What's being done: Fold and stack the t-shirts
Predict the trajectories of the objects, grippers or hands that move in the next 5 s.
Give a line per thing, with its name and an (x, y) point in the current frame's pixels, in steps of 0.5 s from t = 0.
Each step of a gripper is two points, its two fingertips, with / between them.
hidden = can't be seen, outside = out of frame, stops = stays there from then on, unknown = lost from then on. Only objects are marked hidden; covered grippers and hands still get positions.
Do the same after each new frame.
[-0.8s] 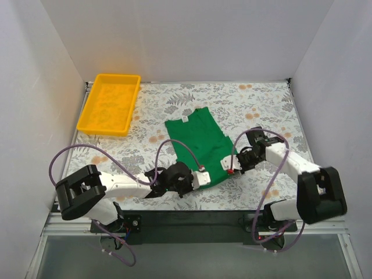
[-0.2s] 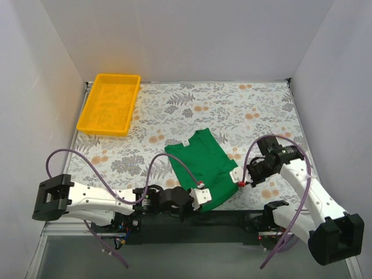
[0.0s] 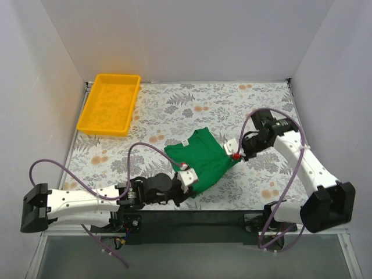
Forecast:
green t-shirt: (202, 160) (198, 156) (196, 154) (195, 152) stops
robot's left gripper: (195, 188)/(196, 191) (173, 156)/(175, 157) (170, 153)/(172, 154) (153, 139)/(170, 140) (163, 145)/(172, 144) (161, 149)/(171, 147) (162, 150)/(169, 148) (165, 148)/(167, 147) (162, 148)/(164, 148) stops
robot's right gripper: (231, 158)/(231, 158) (207, 134)/(207, 134) (203, 132)/(203, 132) (198, 124)/(203, 114) (214, 133)/(218, 130) (215, 138)/(219, 135) (218, 141)/(222, 138) (220, 143)/(222, 141) (221, 143)/(221, 143) (222, 143)/(223, 142) (221, 145)/(221, 145)

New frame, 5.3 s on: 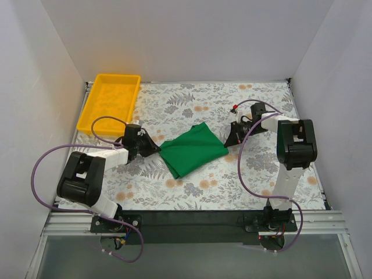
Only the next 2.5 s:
green t-shirt: (193, 150) (193, 150) (194, 150) (231, 135) (259, 123) (260, 122)
robot's left gripper: (158, 149)/(160, 148) (153, 141)/(164, 136) (147, 144)/(157, 141) (146, 149)/(156, 146) (147, 150)/(157, 147) (131, 143)/(148, 136)
robot's right gripper: (225, 146)/(225, 146) (222, 146)/(228, 143) (210, 142)/(212, 141) (248, 131)/(248, 131) (283, 118)/(292, 115) (269, 139)/(286, 130)

